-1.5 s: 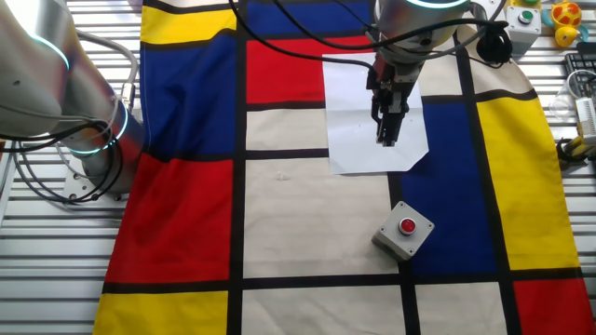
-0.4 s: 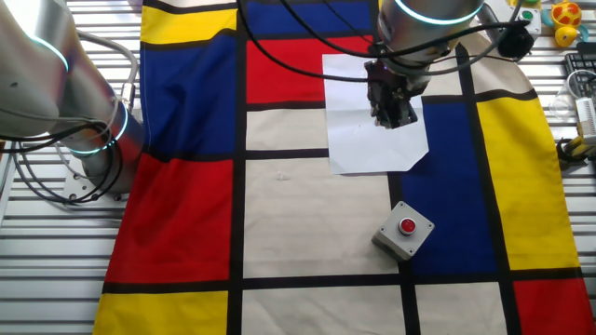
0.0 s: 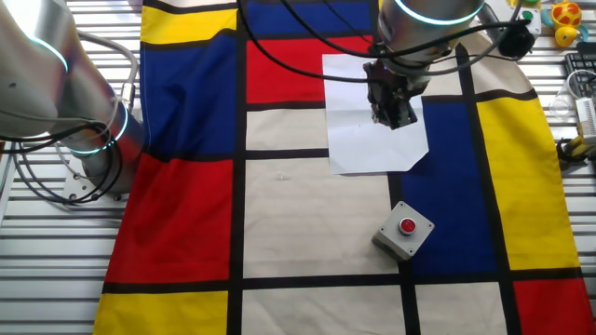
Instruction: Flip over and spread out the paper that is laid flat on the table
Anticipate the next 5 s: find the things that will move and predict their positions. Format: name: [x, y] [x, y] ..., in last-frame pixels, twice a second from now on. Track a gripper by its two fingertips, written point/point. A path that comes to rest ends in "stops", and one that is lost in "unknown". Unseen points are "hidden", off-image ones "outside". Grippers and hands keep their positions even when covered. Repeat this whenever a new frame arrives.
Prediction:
gripper: [379, 120]/[379, 120] [395, 122]/[395, 122] [418, 134]/[418, 134] [427, 140]/[427, 140] [427, 145]/[427, 145] [425, 150]/[425, 150] [424, 150]/[424, 150] [424, 150]/[424, 150] [426, 152]/[426, 152] [426, 153]/[430, 157] [421, 152]/[435, 166]

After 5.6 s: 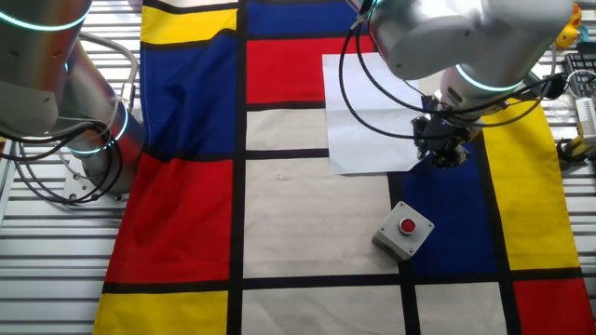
white paper sheet: [374, 114] [376, 115] [380, 117] [381, 125] [379, 134] [380, 151] [378, 172] [375, 179] [373, 175] stops
gripper: [424, 159]/[430, 166] [428, 157]/[428, 157] [429, 157]/[429, 157] [428, 161]/[428, 161] [428, 169]/[428, 169] [441, 171]/[441, 171] [450, 169]/[450, 169] [450, 151]/[450, 151] [444, 135]/[444, 135] [439, 128]/[439, 128] [435, 130]/[435, 130]

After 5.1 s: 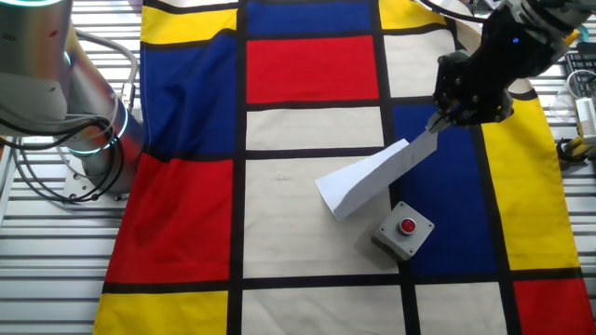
white paper sheet: [371, 177] [369, 175] [368, 173] [367, 172] [368, 170] [369, 170] [368, 176] [366, 183] [364, 190] [366, 185] [368, 181]
gripper: [435, 130]/[435, 130] [433, 130]/[433, 130] [423, 130]/[423, 130] [425, 122]/[425, 122] [427, 117]/[427, 117] [430, 114]/[430, 114] [423, 121]/[423, 121] stops

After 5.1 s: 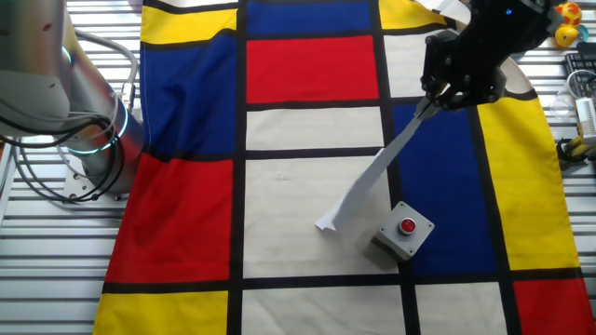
white paper sheet: [368, 180] [369, 176] [370, 170] [371, 166] [372, 167] [375, 168] [376, 163] [370, 143] [367, 134] [367, 142] [368, 148]
gripper: [423, 116]/[423, 116] [425, 116]/[425, 116] [427, 115]/[427, 115] [429, 113]/[429, 113] [427, 115]/[427, 115] [429, 113]/[429, 113] [427, 113]/[427, 113] [426, 94]/[426, 94] [426, 91]/[426, 91] [426, 99]/[426, 99] [426, 103]/[426, 103]

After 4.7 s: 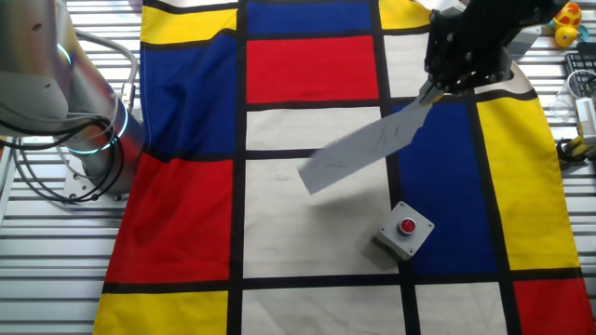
white paper sheet: [367, 147] [368, 146] [367, 132] [365, 129] [364, 134] [362, 136] [362, 135] [367, 128] [364, 132] [367, 124] [368, 127]
gripper: [426, 101]/[426, 101] [427, 101]/[427, 101] [430, 93]/[430, 93] [429, 94]/[429, 94] [429, 101]/[429, 101] [428, 106]/[428, 106] [428, 105]/[428, 105] [432, 94]/[432, 94] stops

